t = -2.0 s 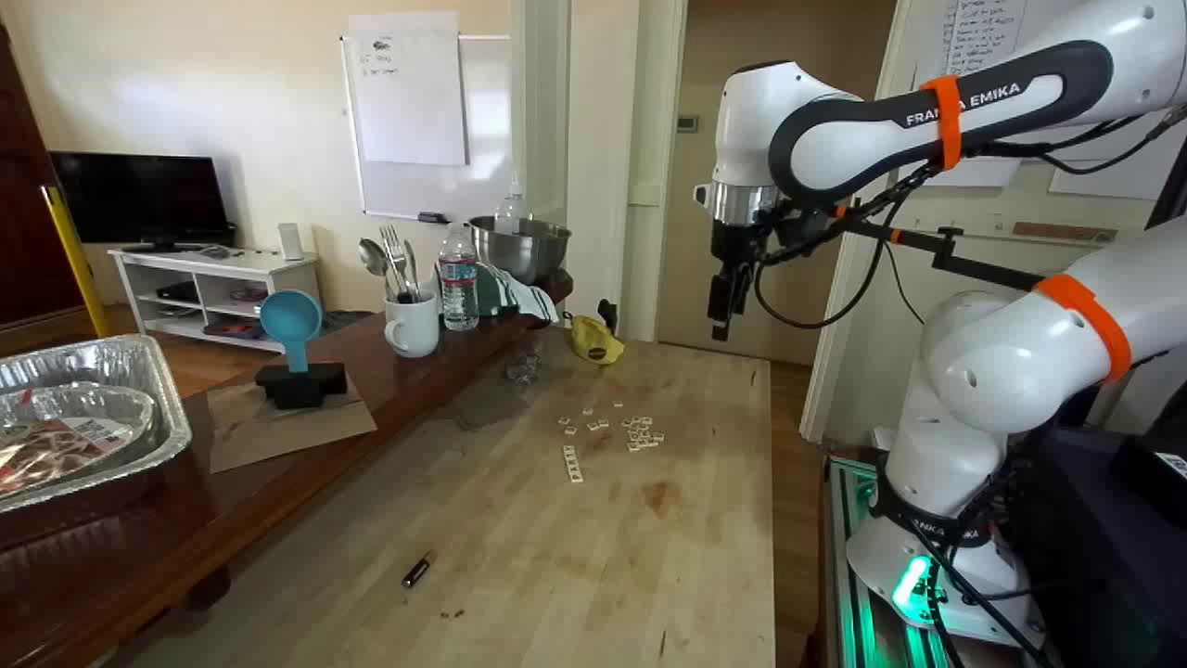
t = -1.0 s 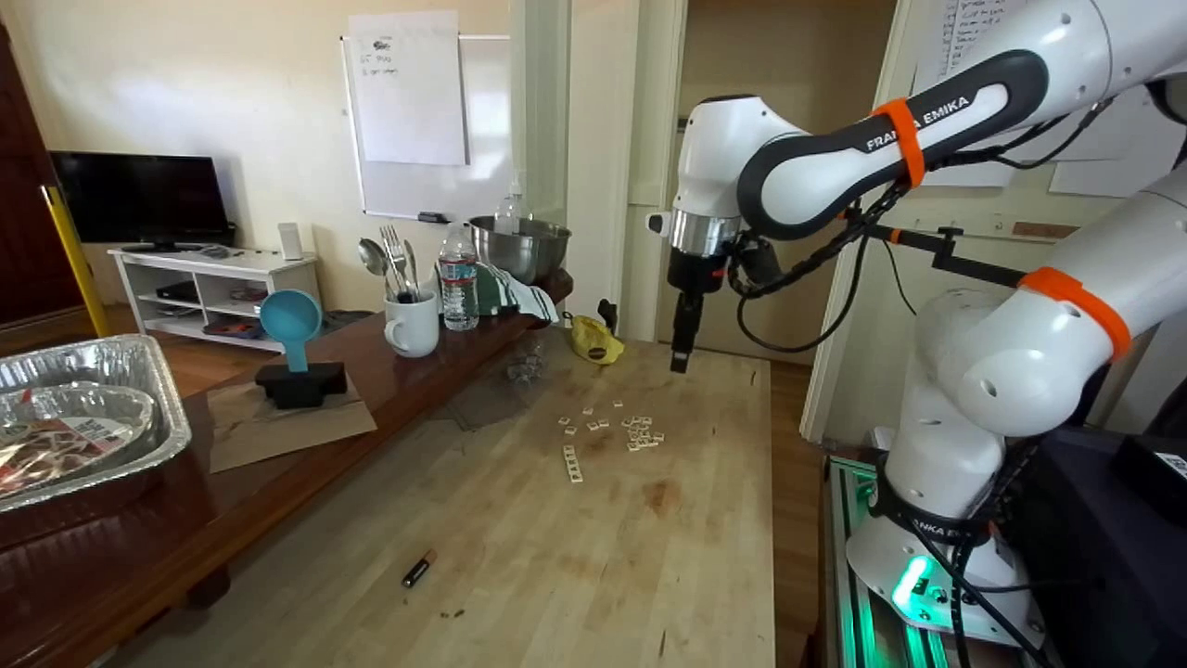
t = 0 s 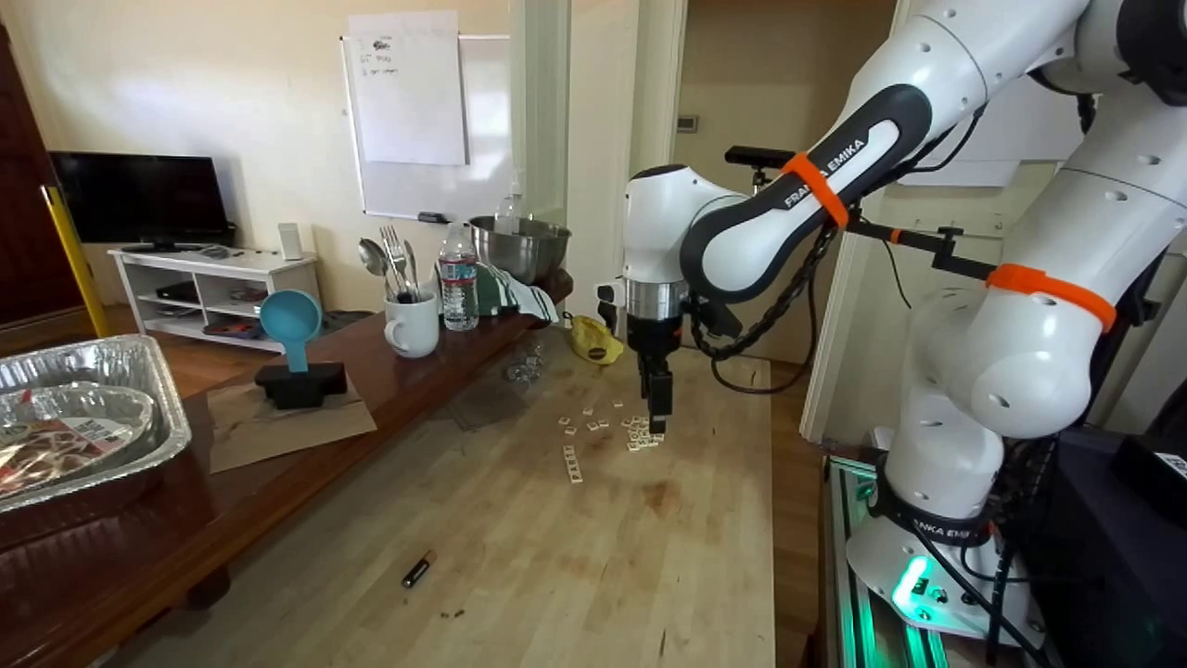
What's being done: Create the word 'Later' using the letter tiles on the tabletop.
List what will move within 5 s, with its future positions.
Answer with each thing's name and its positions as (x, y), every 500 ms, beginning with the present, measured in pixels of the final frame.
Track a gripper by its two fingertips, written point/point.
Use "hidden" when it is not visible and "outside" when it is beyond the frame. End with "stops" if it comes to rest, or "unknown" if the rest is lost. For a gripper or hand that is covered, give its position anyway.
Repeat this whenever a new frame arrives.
cream letter tile: (577, 479) (577, 479) (577, 479) (577, 479) (577, 479) (579, 478) (583, 478) (586, 477) (605, 462) (625, 447) (629, 443)
gripper: (648, 398)/(658, 430) (613, 420)/(616, 442) (594, 455)/(594, 458) (577, 476)/(577, 476) (569, 480)/(569, 480) (568, 479)/(568, 479) (572, 477)/(572, 477) (581, 476)/(581, 476) (613, 459)/(613, 460) (627, 426)/(627, 427) (609, 395)/(609, 395)

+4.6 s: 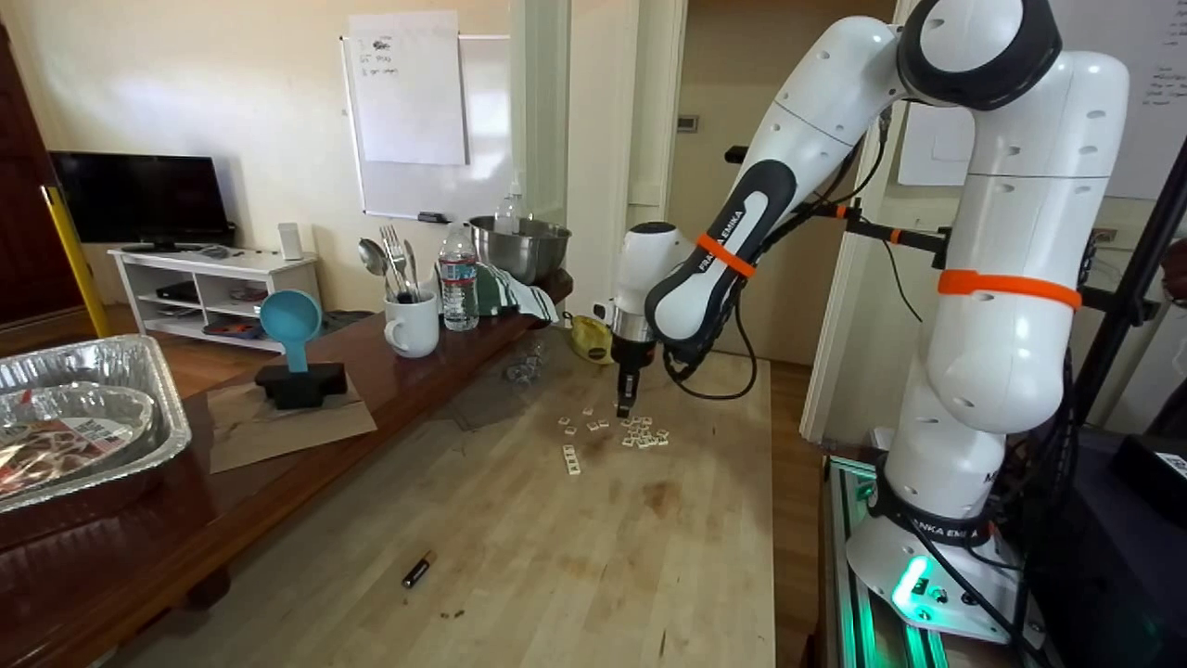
cream letter tile: (603, 423) (603, 424) (603, 424) (602, 427) (601, 436) (607, 447) (604, 459) (601, 466) (599, 472) (598, 478) (592, 479)
gripper: (623, 417)/(623, 417) (607, 395)/(607, 396) (603, 409)/(603, 409) (601, 421)/(601, 421) (598, 430)/(598, 430) (608, 443)/(608, 443) (603, 455)/(603, 455) (601, 468)/(602, 468) (600, 473)/(600, 474) stops

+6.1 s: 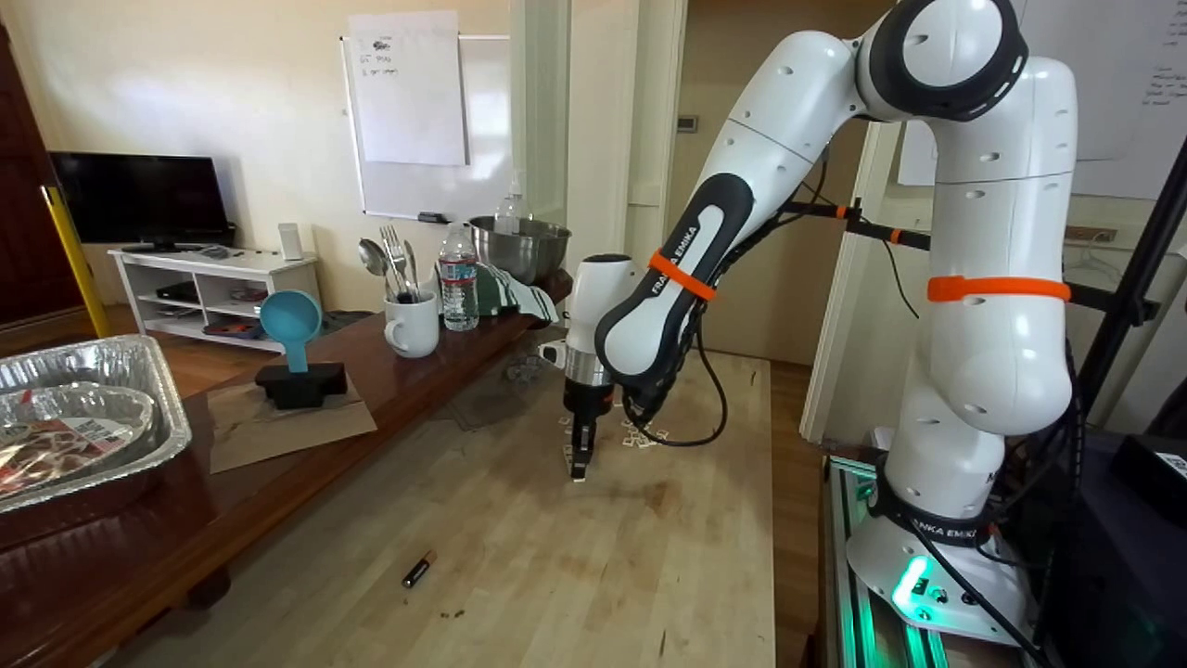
gripper: (578, 475)/(578, 475) (578, 475)/(577, 475) (577, 475)/(577, 475) (577, 475)/(577, 475) (572, 469)/(572, 470) (572, 449)/(572, 450) (569, 441)/(569, 442) (564, 450)/(564, 451) (564, 448)/(563, 448) (570, 438)/(570, 438) (567, 431)/(567, 431)

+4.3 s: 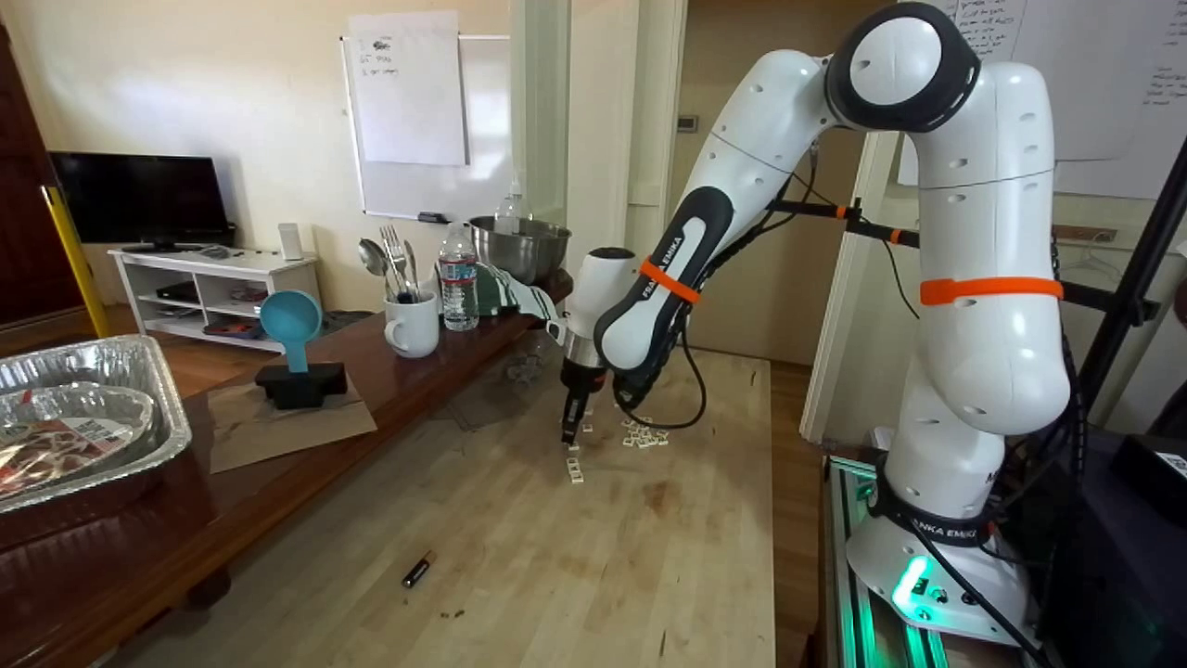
cream letter tile: (571, 464) (571, 464) (571, 464) (571, 464) (573, 464) (603, 447) stops
gripper: (568, 440)/(567, 440) (570, 432)/(570, 432) (563, 442)/(563, 442) (574, 455)/(574, 455) (575, 459)/(575, 460) (605, 444)/(605, 445) (589, 439)/(589, 439) (576, 434)/(576, 435) (572, 440)/(572, 441) (567, 451)/(567, 451) (571, 453)/(571, 453)

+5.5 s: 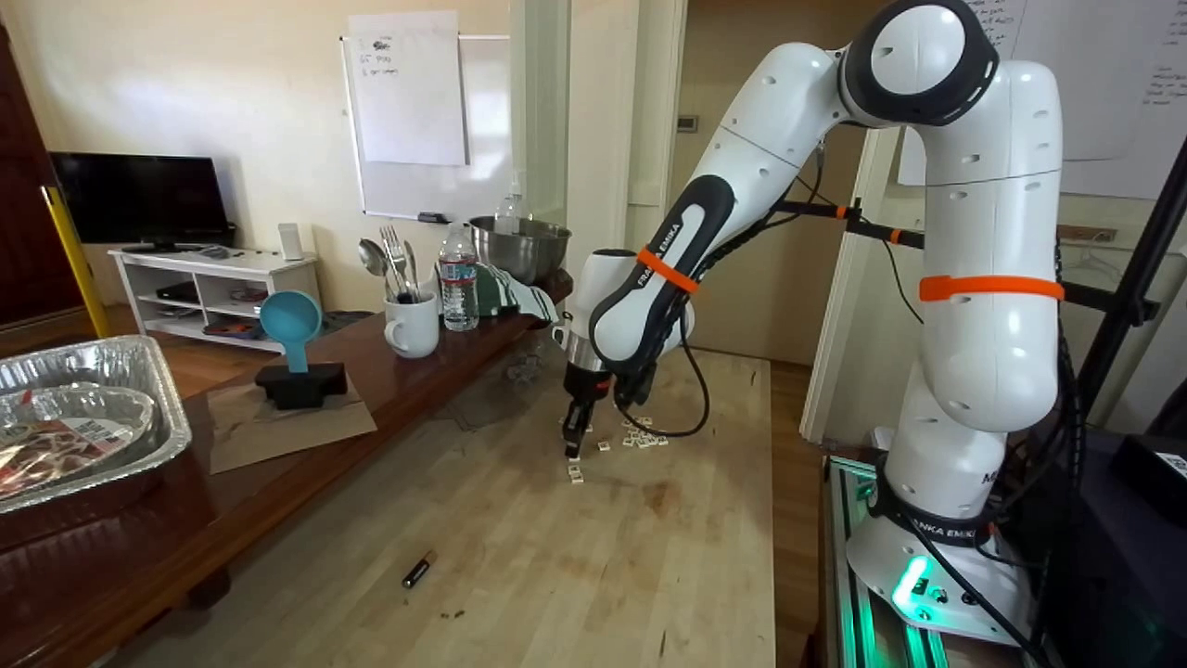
gripper: (572, 454)/(572, 455) (570, 457)/(570, 457) (570, 459)/(570, 459) (572, 461)/(572, 461) (571, 458)/(571, 459) (567, 436)/(567, 437) (580, 423)/(580, 424) stops

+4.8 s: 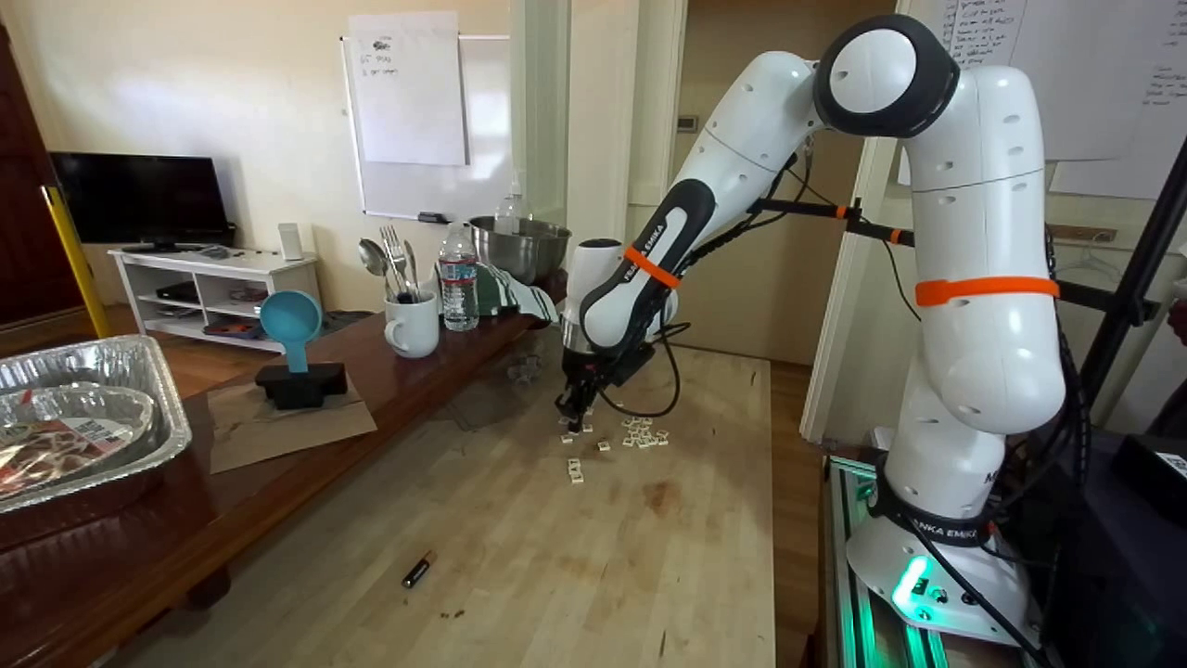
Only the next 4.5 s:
cream letter tile: (564, 421) (564, 421) (564, 421) (563, 421) (558, 426) (555, 436) (560, 451) (569, 455) stops
gripper: (575, 429)/(575, 429) (568, 422)/(568, 422) (565, 411)/(565, 411) (564, 414)/(563, 414) (560, 417)/(560, 418) (553, 430)/(553, 430) (562, 450)/(562, 450) (570, 449)/(570, 449) stops

